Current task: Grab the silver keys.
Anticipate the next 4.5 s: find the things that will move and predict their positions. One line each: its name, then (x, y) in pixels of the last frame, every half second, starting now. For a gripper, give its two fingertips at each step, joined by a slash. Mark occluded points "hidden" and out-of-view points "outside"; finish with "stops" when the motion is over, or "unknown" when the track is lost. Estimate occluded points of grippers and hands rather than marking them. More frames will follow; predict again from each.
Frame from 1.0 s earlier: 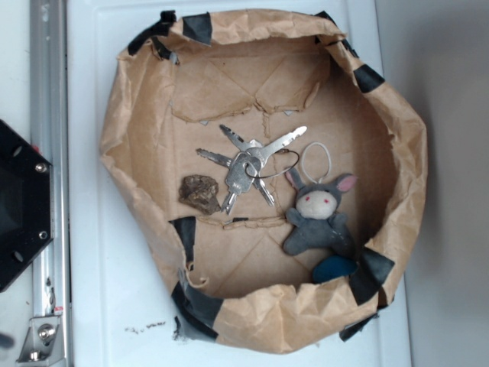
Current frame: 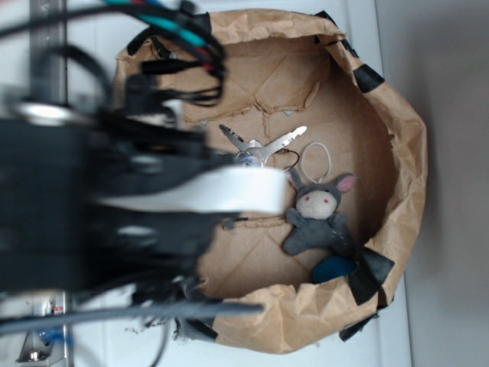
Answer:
black robot gripper: (157, 145)/(153, 248) (214, 97)/(214, 195) (233, 103)/(233, 195) (243, 136)/(236, 209) (266, 107)/(261, 183) (277, 120)/(273, 185) (277, 137)/(273, 180) (267, 148)/(266, 161) (248, 130)/(247, 145) (255, 130)/(253, 148)

